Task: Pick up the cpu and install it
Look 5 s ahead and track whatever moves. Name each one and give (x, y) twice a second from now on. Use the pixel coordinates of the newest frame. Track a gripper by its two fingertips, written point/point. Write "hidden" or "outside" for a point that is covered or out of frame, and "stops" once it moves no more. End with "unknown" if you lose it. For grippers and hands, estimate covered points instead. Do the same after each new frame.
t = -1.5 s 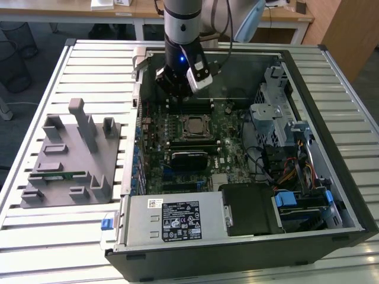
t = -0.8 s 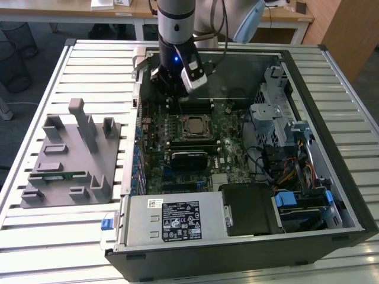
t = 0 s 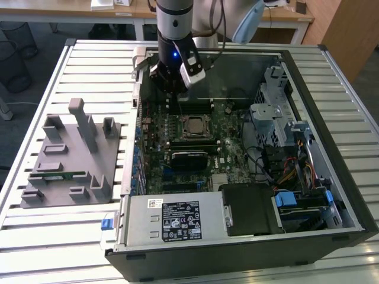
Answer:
metal CPU socket locking lever: (180, 107) (181, 107) (182, 107) (184, 107) (186, 107) (188, 108) stops
robot gripper: (173, 103)/(176, 103) (175, 103)/(178, 103) (177, 102)/(180, 102) (180, 103)/(183, 103) (182, 103)/(185, 103) (184, 104)/(187, 104) (186, 105)/(188, 105) (187, 105)/(190, 105) (188, 104)/(191, 104) (189, 104)/(192, 104) (191, 104)/(194, 104)

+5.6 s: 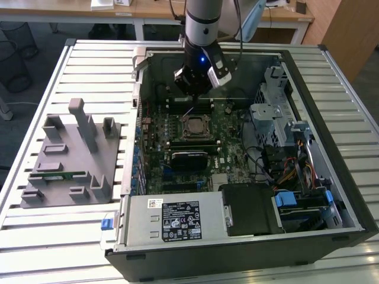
robot gripper: (194, 105)/(197, 105) (195, 107)/(198, 107) (196, 108)/(199, 108) (198, 110)/(201, 110) (198, 111)/(201, 111) (199, 112)/(202, 112) (200, 114)/(203, 114) (200, 116)/(203, 116) stops

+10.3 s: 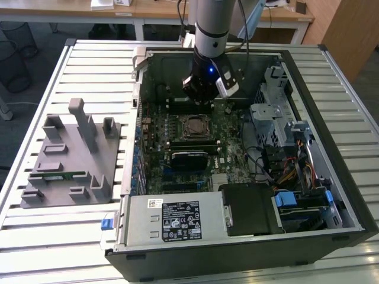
robot gripper: (200, 113)/(203, 113) (200, 114)/(203, 114) (200, 114)/(203, 114) (200, 115)/(203, 115) (200, 115)/(203, 115) (200, 117)/(203, 117) (200, 119)/(203, 119) (201, 121)/(204, 121) (201, 120)/(204, 120) (201, 117)/(204, 117) (201, 115)/(204, 115)

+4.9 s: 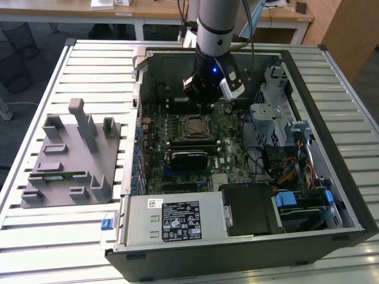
robot gripper: (201, 115)/(204, 115) (202, 117)/(205, 117) (202, 121)/(205, 121) (203, 126)/(206, 126) (203, 130)/(206, 130) (201, 132)/(204, 132) (198, 133)/(201, 133) (195, 133)/(198, 133) (193, 134)/(196, 134) (191, 136)/(194, 136) (189, 137)/(192, 137)

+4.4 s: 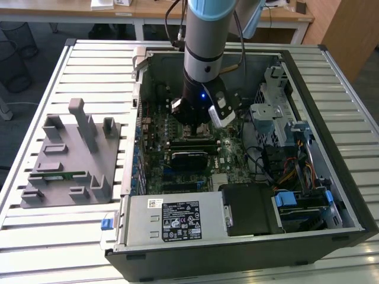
robot gripper: (192, 135)/(195, 135) (190, 137)/(193, 137) (188, 138)/(191, 138) (187, 138)/(190, 138) (184, 140)/(187, 140) (183, 141)/(186, 141) stops

